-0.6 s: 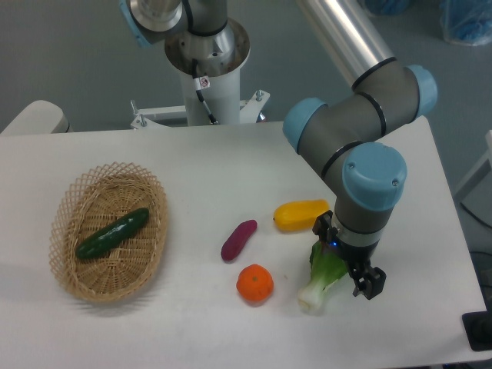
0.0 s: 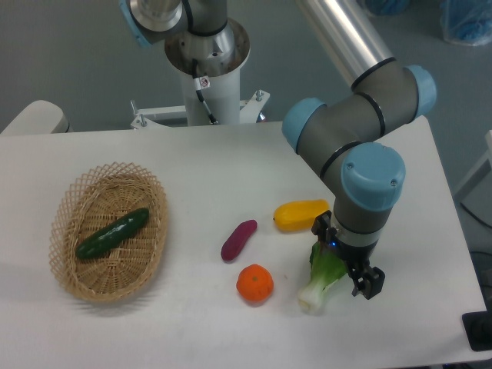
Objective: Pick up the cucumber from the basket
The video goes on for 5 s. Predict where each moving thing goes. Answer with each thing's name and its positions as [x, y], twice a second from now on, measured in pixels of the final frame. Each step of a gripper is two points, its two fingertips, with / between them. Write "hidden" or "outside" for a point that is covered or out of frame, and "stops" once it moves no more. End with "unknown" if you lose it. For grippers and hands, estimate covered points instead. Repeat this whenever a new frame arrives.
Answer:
dark green cucumber: [112, 233] [112, 233] [112, 233] [112, 233] [112, 233] [113, 233] [119, 234] [124, 234] [156, 241] [223, 255] [304, 275]
gripper: [357, 293]/[326, 254] [340, 292]/[308, 254] [276, 275]/[246, 241] [178, 231]/[152, 200] [130, 244]/[103, 217] [127, 246]/[99, 221] [120, 250]/[99, 233] [110, 241]/[106, 238] [147, 250]/[142, 246] [225, 262]/[219, 258] [311, 283]/[305, 278]

